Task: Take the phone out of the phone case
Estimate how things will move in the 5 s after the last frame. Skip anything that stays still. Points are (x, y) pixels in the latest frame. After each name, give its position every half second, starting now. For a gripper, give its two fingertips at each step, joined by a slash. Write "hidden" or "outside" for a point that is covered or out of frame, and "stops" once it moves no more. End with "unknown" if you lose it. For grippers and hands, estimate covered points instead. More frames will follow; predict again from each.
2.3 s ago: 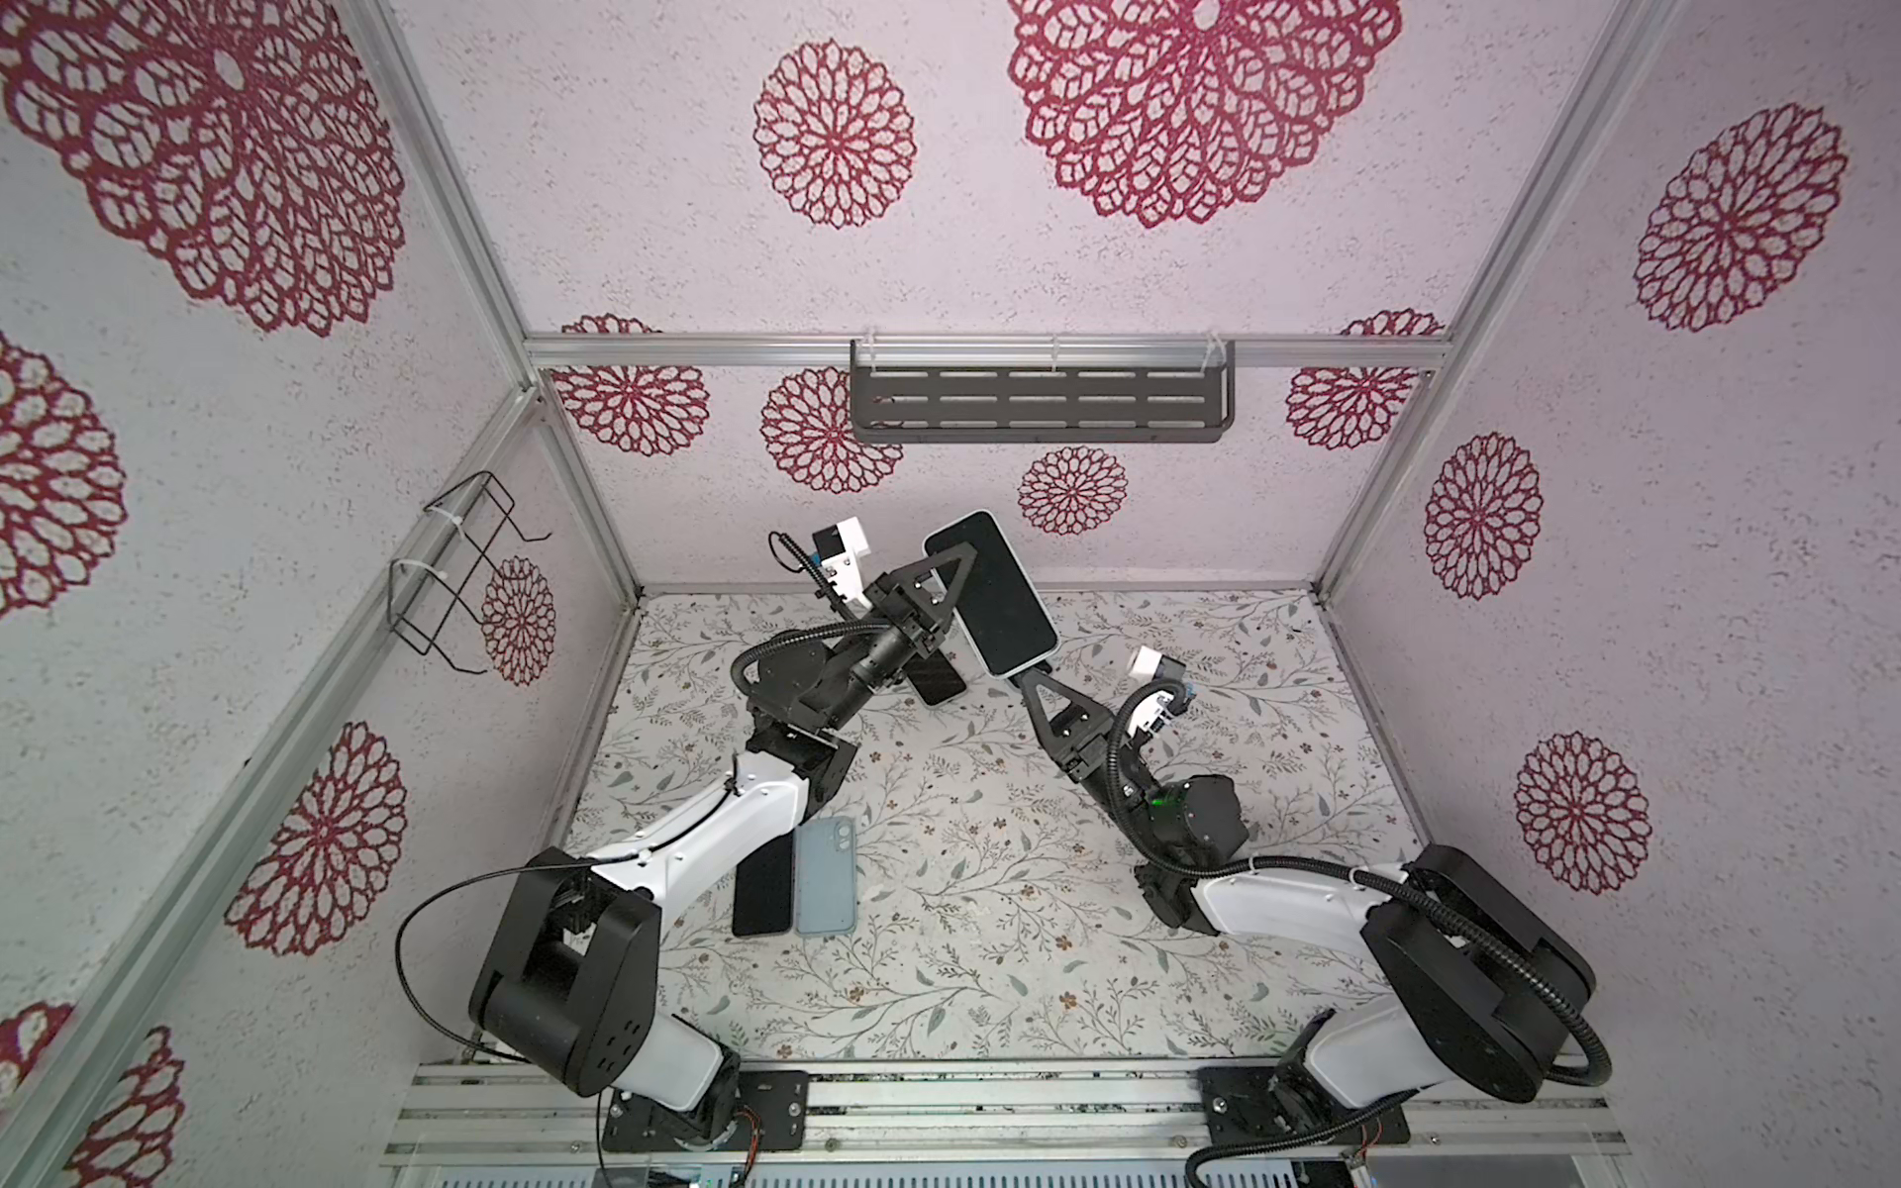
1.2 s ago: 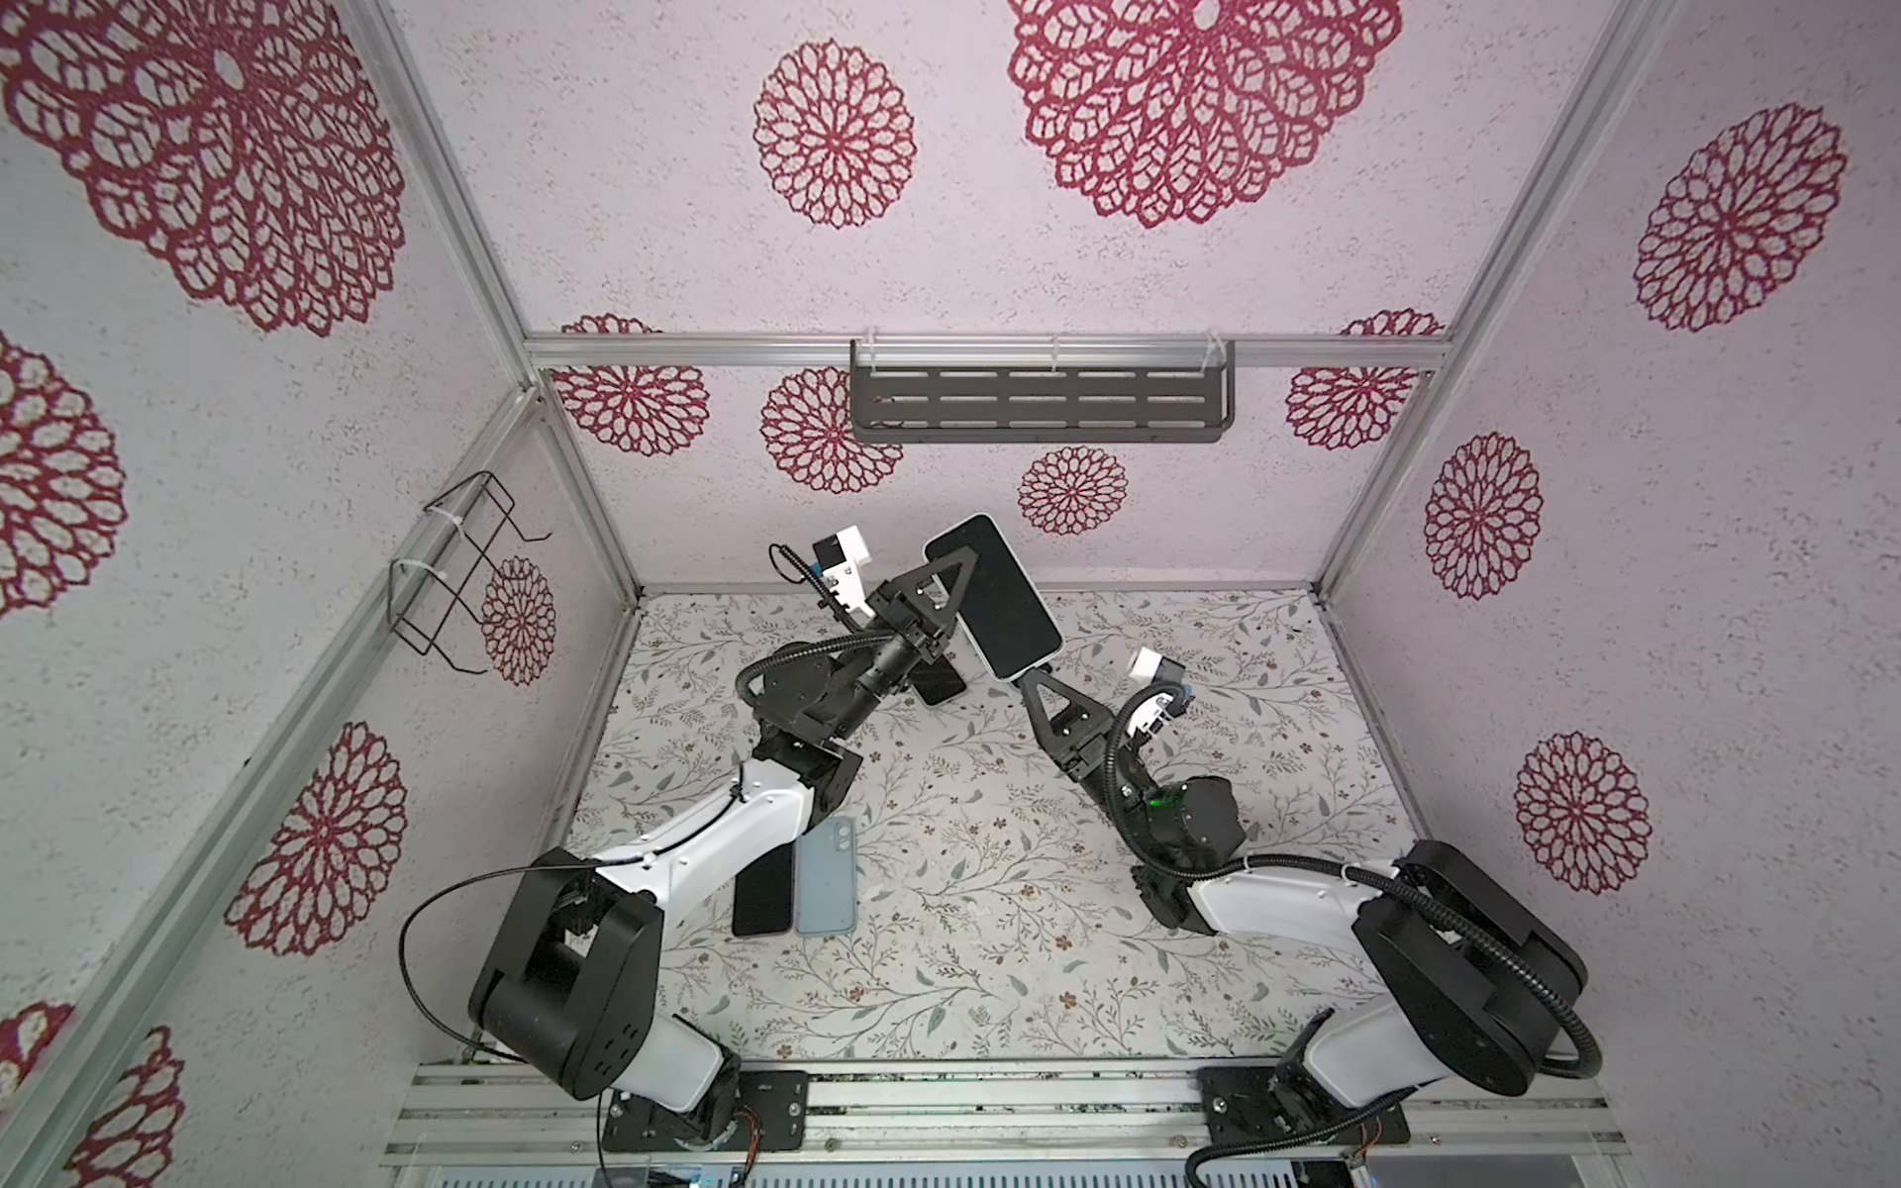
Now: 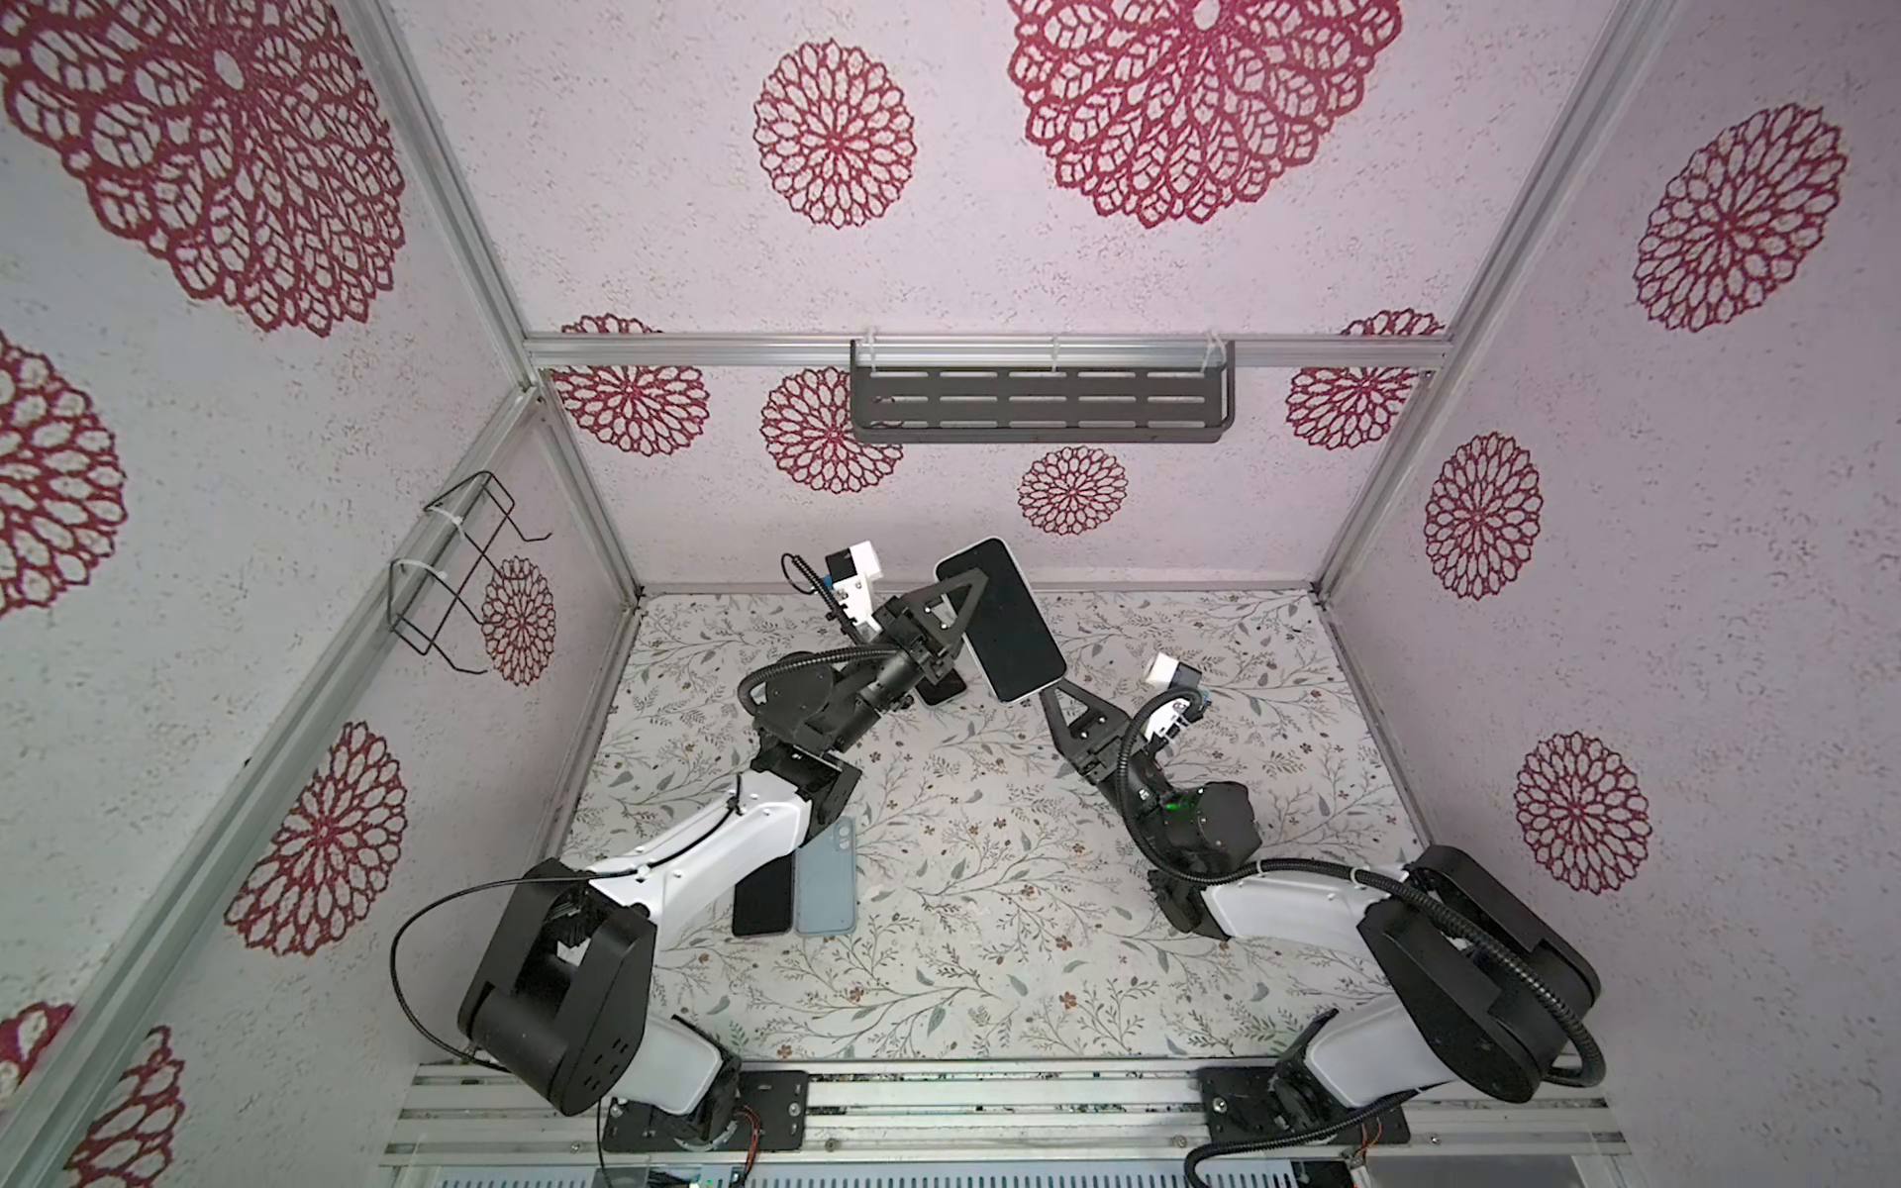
black smartphone: (1001, 618) (1013, 659) (1031, 707) (1047, 760) (1054, 805) (1066, 843) hidden hidden (969, 860) (937, 865) (925, 868)
light blue phone case: (1001, 618) (1013, 659) (1031, 707) (1047, 760) (1054, 805) hidden hidden hidden (1060, 816) (1029, 836) (998, 848)
robot's left gripper: (985, 581)/(985, 578) (999, 619)/(999, 615) (1024, 673)/(1032, 657) (1008, 741)/(1053, 720) (1029, 797)/(1090, 814) (1034, 810)/(1093, 843) (1037, 818)/(1075, 844) (1050, 832)/(1056, 836) (970, 862)/(977, 868) (922, 887)/(927, 892) (918, 896)/(929, 912)
robot's right gripper: (1047, 676)/(1041, 675) (1047, 701)/(1041, 701) (1066, 752)/(1066, 752) (1080, 803)/(1082, 804) (1083, 828)/(1085, 830) (1085, 834)/(1086, 836) (1087, 837)/(1089, 840) (1088, 835)/(1090, 838) (1095, 853)/(1097, 856) (1050, 867)/(1053, 870) (1026, 884)/(1029, 887)

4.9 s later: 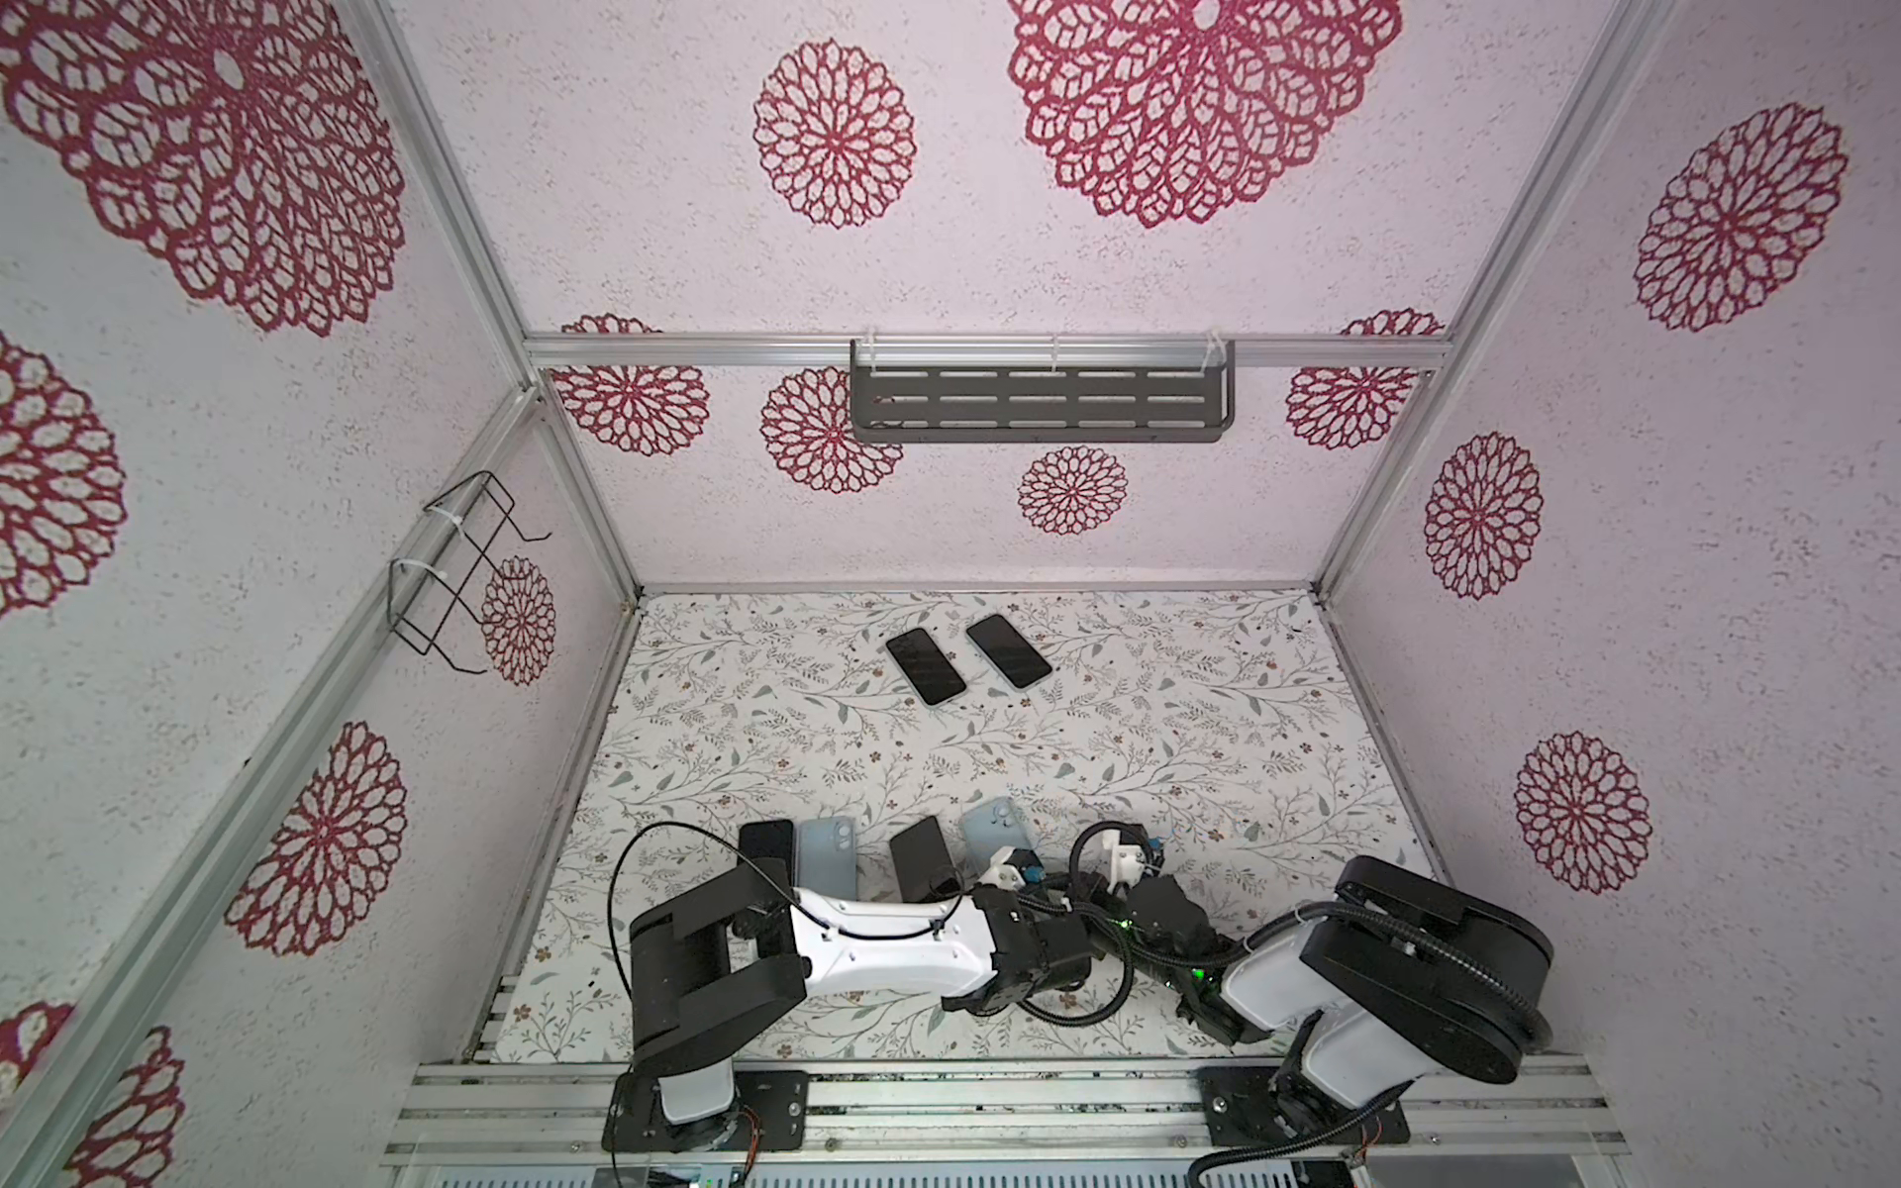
black smartphone: (927, 867) (910, 870) (893, 873) (892, 875) (893, 878) (878, 876) stops
light blue phone case: (1001, 846) (975, 858) (948, 869) (946, 870) (947, 870) (936, 870) stops
robot's left gripper: (920, 891)/(927, 901) (895, 911)/(928, 947) (793, 888)/(881, 892) (783, 876)/(874, 871) (790, 852)/(881, 845) (774, 845)/(865, 833) (776, 838)/(866, 825) (795, 794)/(873, 766) (810, 755)/(870, 714) stops
robot's right gripper: (1029, 882)/(1031, 885) (1010, 894)/(1013, 897) (973, 894)/(976, 897) (1000, 888)/(1004, 891) (990, 886)/(994, 889) (957, 909)/(961, 913) (938, 903)/(955, 919) (976, 876)/(1034, 893) (944, 755)/(1004, 720) (914, 711)/(961, 676) (921, 701)/(968, 670)

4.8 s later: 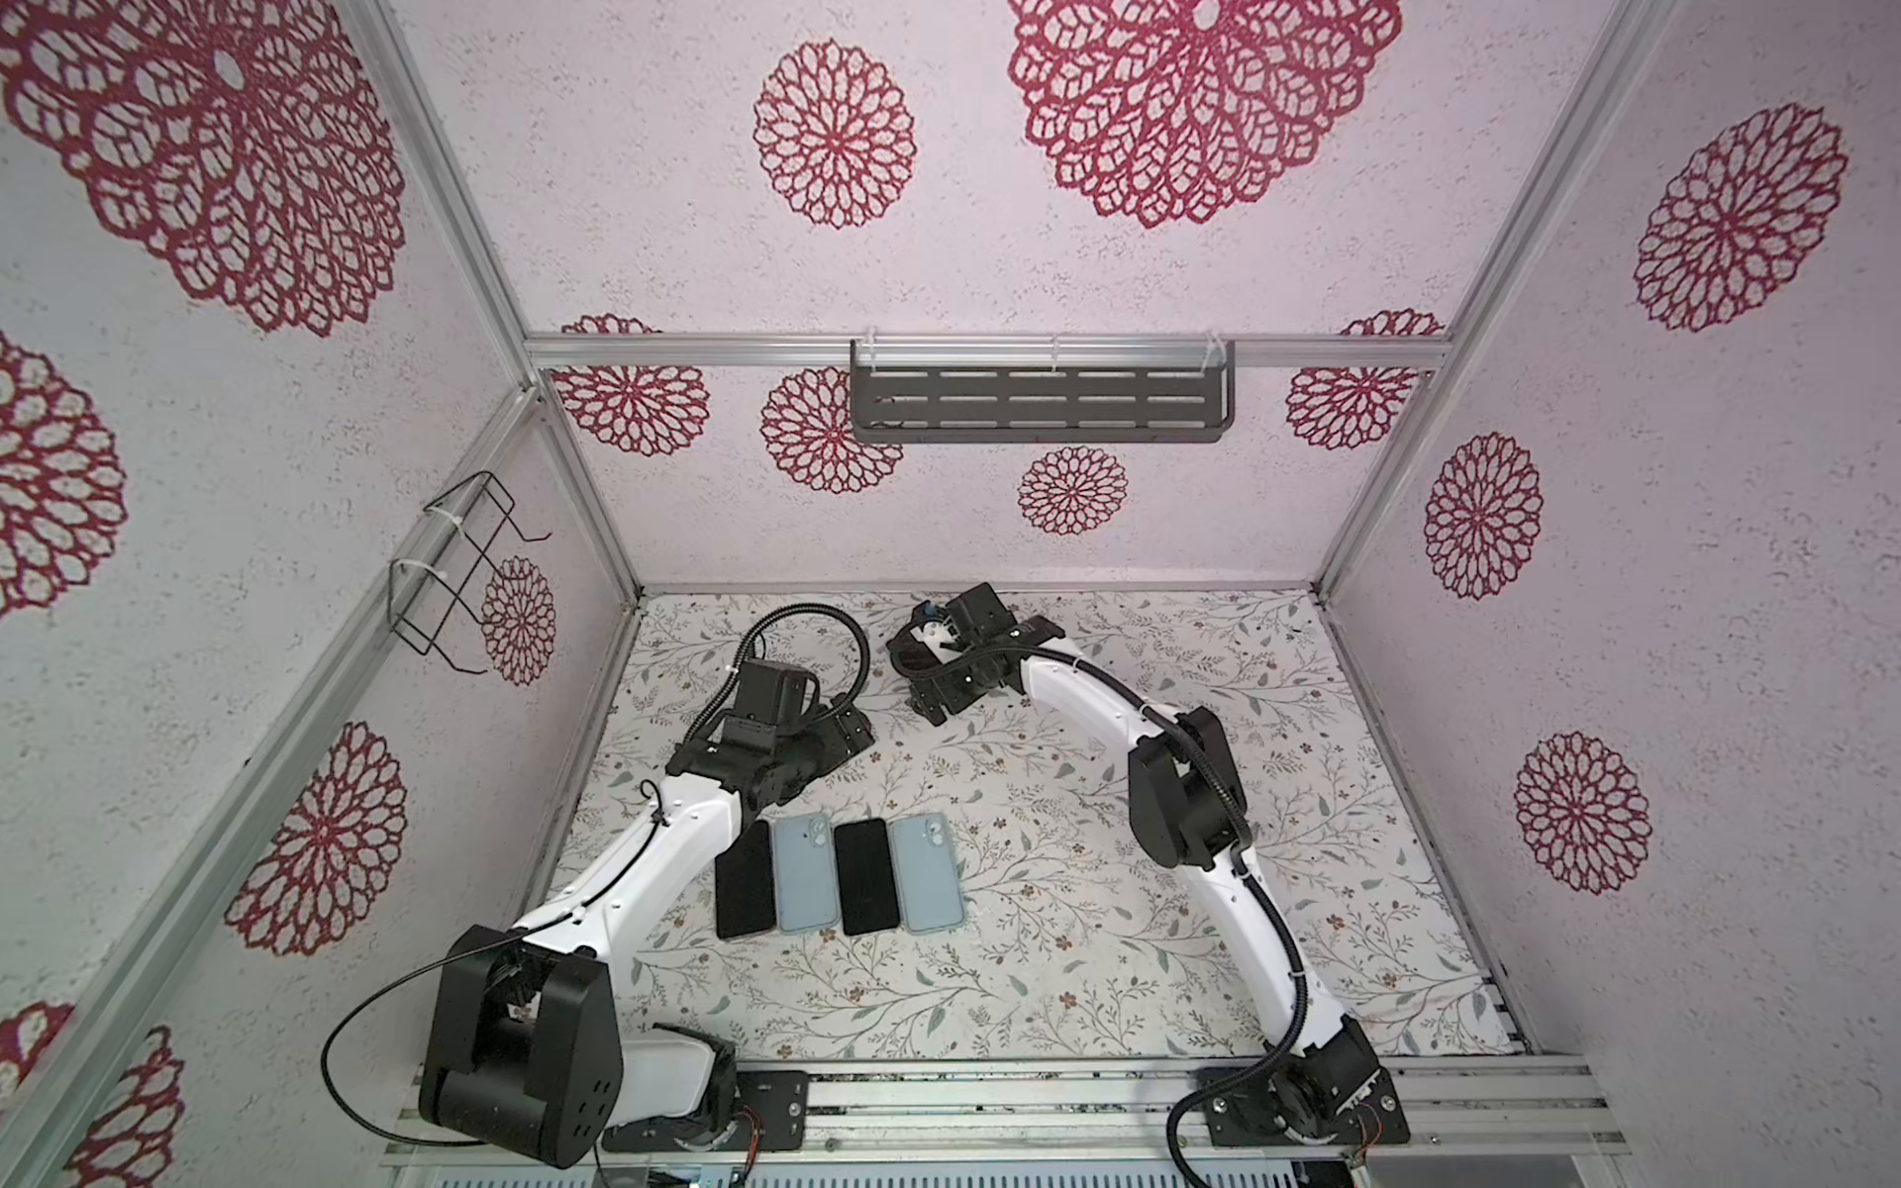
black smartphone with pale case: (927, 665) (927, 667) (930, 675) (939, 692) (947, 731) (945, 754) (945, 757) (936, 729) (903, 644) (954, 659) (956, 656)
robot's left gripper: (809, 765)/(867, 724) (814, 766)/(870, 724) (819, 762)/(870, 716) (837, 741)/(877, 689) (873, 766)/(907, 712) (903, 767)/(928, 718) (918, 749)/(928, 727) (921, 745)/(924, 738) (880, 629)/(883, 624) (924, 647)/(926, 643) (923, 644)/(924, 640)
robot's right gripper: (917, 703)/(964, 671) (921, 704)/(967, 673) (924, 693)/(960, 669) (938, 725)/(975, 700) (947, 763)/(983, 743) (946, 783)/(979, 764) (941, 785)/(973, 767) (947, 766)/(974, 750) (1025, 750)/(1044, 742) (1044, 742)/(1030, 733) (1036, 725)/(1023, 719)

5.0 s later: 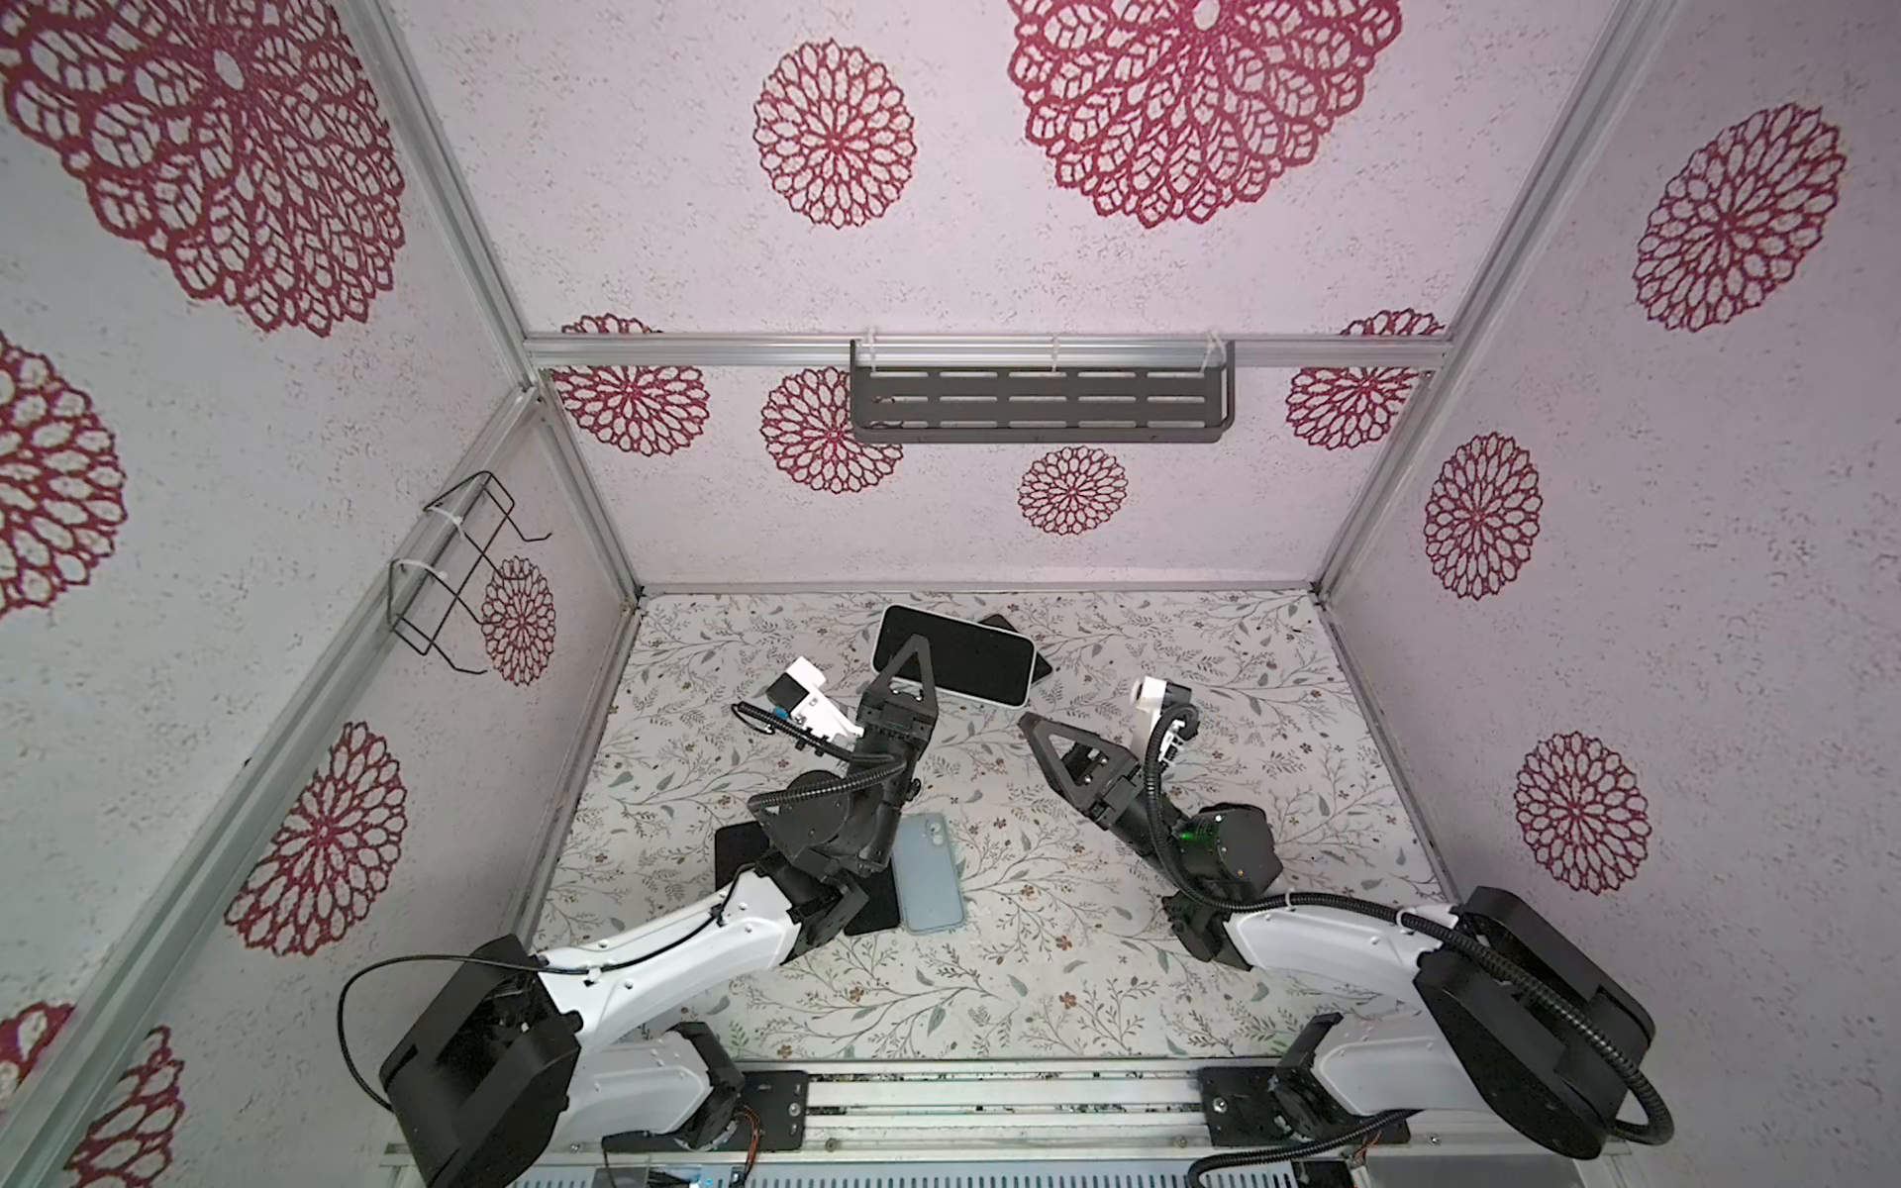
black smartphone with pale case: (956, 656) (961, 658) (964, 657) (975, 652) (993, 646) (979, 640) (965, 658) (968, 680) (980, 686) (983, 683) (1004, 671)
robot's left gripper: (923, 644)/(924, 640) (929, 645)/(929, 642) (932, 646)/(933, 643) (940, 643)/(939, 638) (969, 634)/(967, 628) (940, 609)/(938, 602) (945, 613)/(946, 611) (968, 639)/(969, 639) (981, 645)/(982, 645) (985, 645)/(986, 645) (1008, 625)/(1009, 626)
robot's right gripper: (1036, 725)/(1023, 719) (1027, 714)/(1018, 710) (1024, 709)/(1020, 707) (1026, 708)/(1024, 707) (1041, 709)/(1041, 704) (1070, 772)/(1063, 730) (1080, 778)/(1063, 734) (1037, 778)/(1025, 752) (1028, 765)/(1018, 745) stops

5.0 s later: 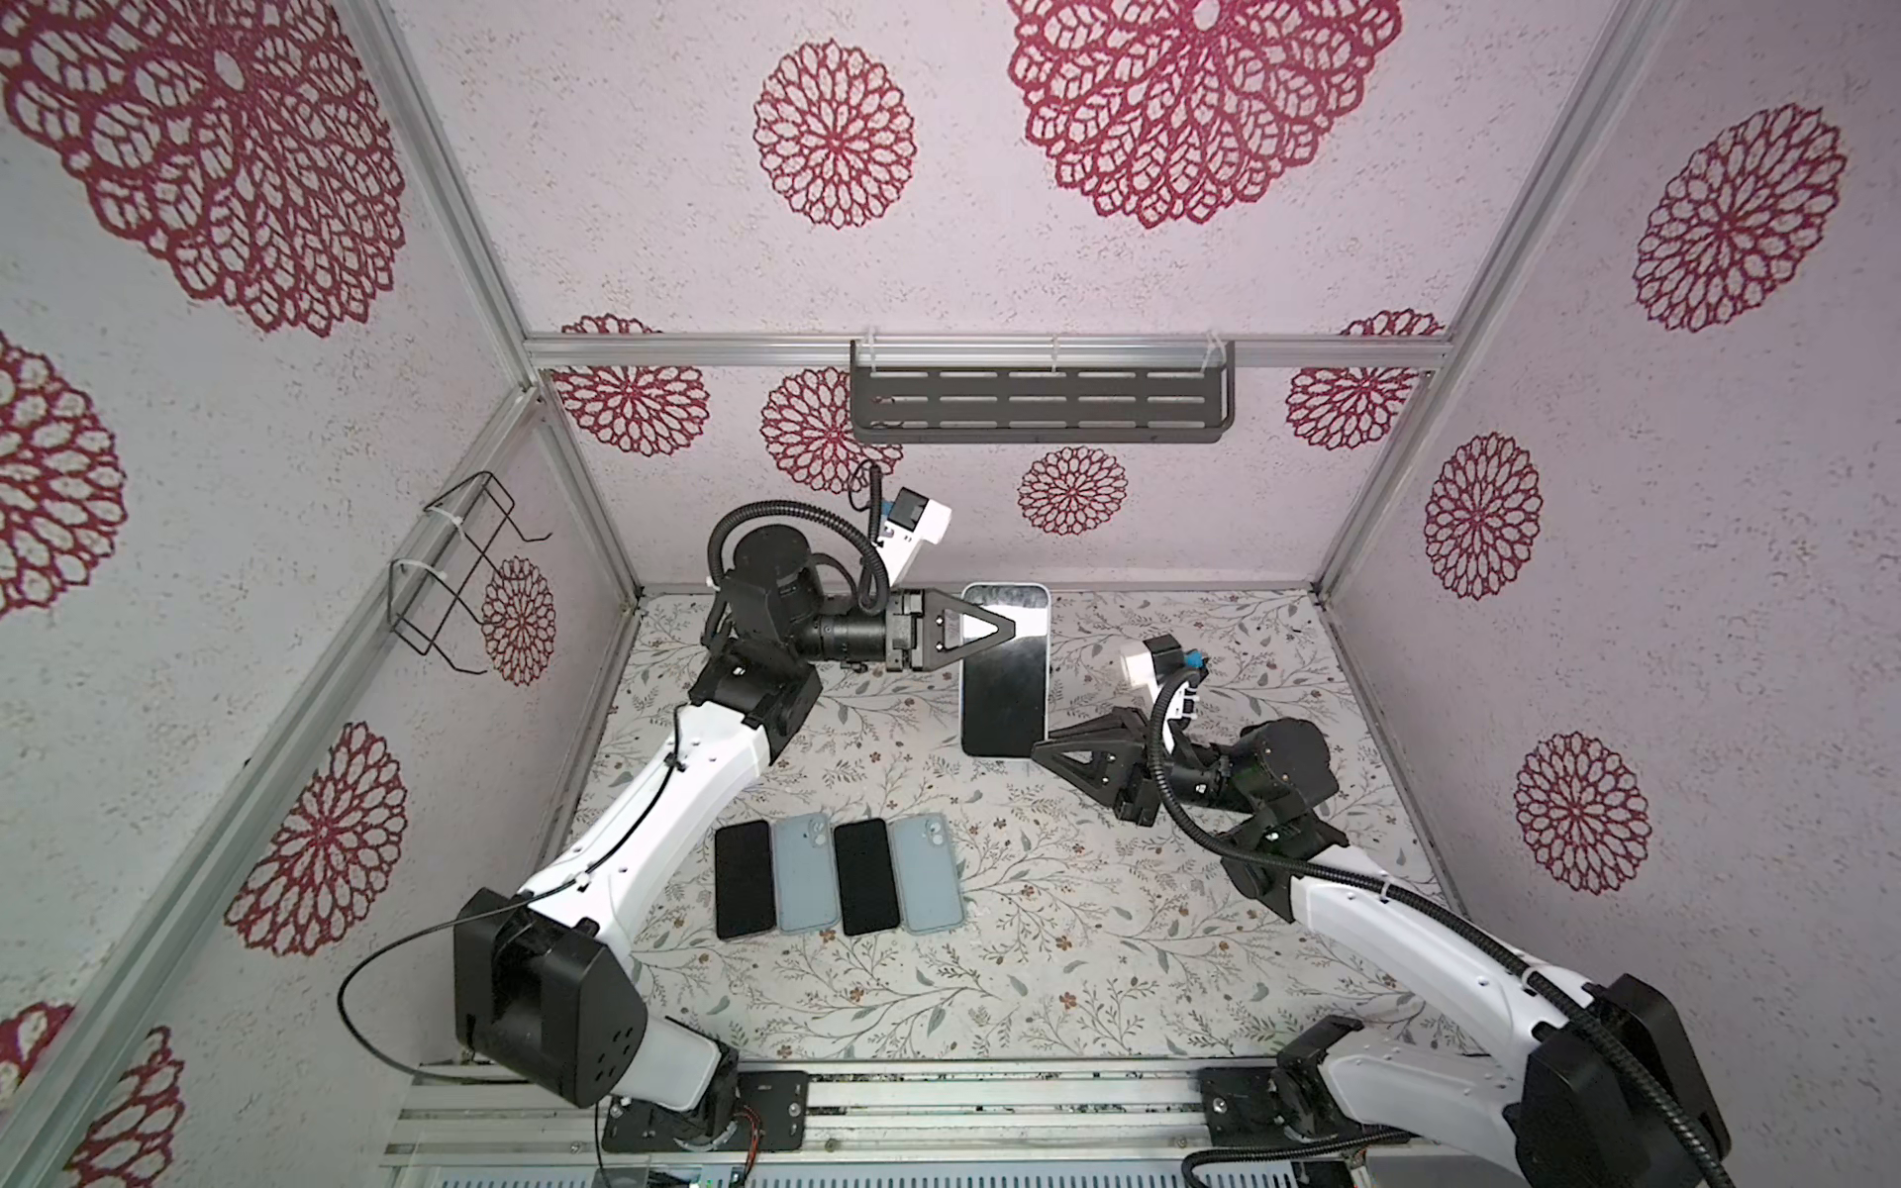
black smartphone with pale case: (1004, 671) (1031, 647) (1037, 633) (998, 588) (1004, 600) (1011, 609) stops
robot's left gripper: (1008, 625)/(1009, 625) (1052, 605)/(1051, 606) (1063, 590)/(1062, 589) (998, 540)/(998, 536) (1002, 563)/(1003, 558) stops
robot's right gripper: (1032, 755)/(1030, 749) (1031, 746)/(1030, 736) (1027, 731)/(1028, 722) (1061, 740)/(1076, 704) (1043, 696)/(1049, 681) stops

